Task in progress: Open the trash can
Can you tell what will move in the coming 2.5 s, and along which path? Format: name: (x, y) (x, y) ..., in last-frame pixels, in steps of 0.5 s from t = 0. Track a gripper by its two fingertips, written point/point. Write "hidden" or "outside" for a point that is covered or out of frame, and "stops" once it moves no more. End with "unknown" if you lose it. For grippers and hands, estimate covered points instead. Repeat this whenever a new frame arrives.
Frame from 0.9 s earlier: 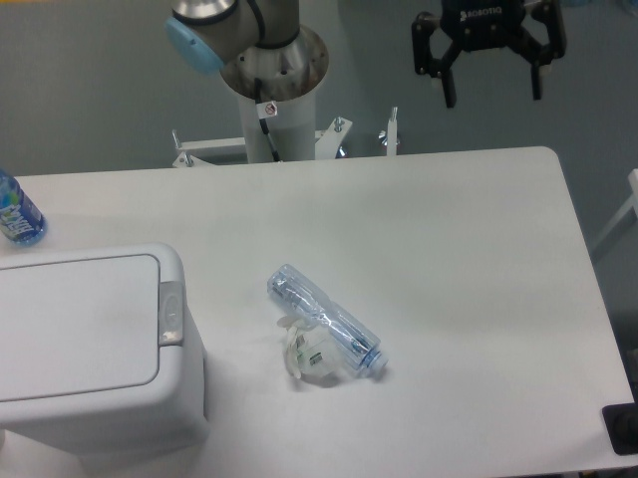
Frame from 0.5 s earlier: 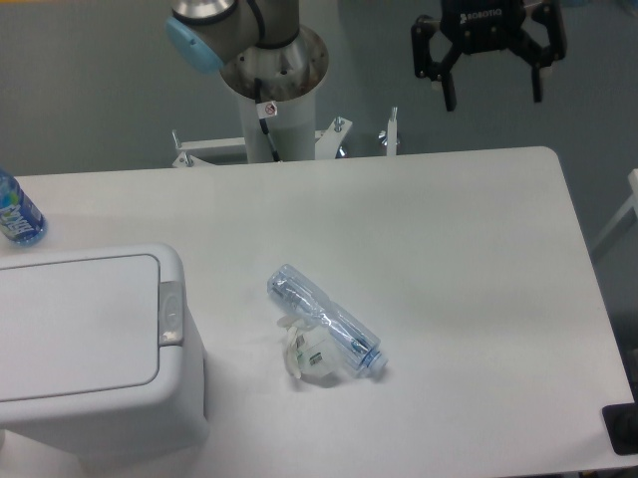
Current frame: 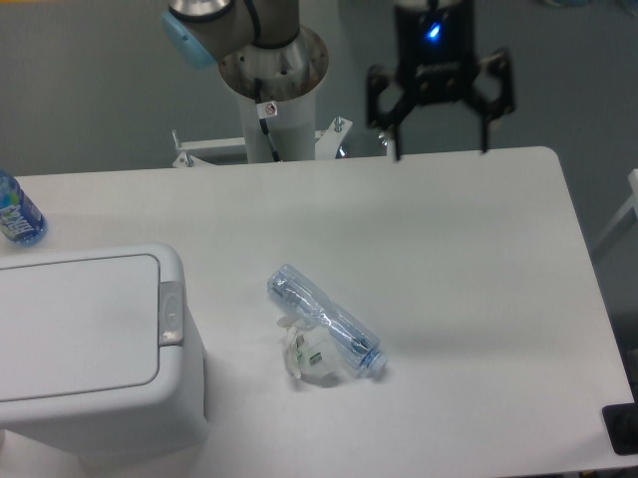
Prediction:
white trash can lid: (76, 328) (76, 328) (76, 328) (66, 327) (44, 325) (22, 324)
black two-finger gripper: (397, 160)/(484, 152) (320, 216)/(405, 211) (243, 272)/(325, 270) (197, 306)/(277, 306) (189, 314)/(269, 314) (181, 322)/(261, 322)

